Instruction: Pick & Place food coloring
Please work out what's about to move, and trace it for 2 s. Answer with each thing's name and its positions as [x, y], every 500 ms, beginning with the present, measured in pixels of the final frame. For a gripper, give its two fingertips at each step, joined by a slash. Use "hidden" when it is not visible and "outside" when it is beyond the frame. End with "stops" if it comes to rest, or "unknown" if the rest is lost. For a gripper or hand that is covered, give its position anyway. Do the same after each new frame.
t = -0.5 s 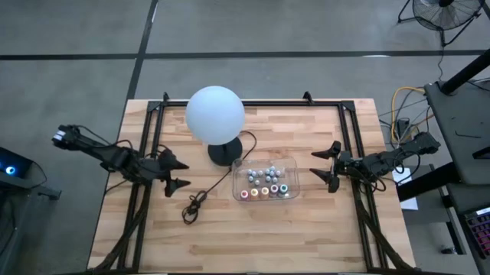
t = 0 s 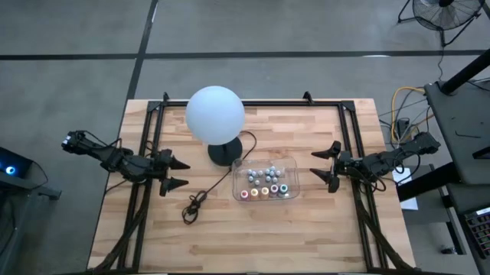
robot's left gripper: [190, 169]/[190, 182] [190, 167]/[188, 181] [189, 157]/[189, 172] [187, 147]/[190, 161] [193, 179]/[186, 195]

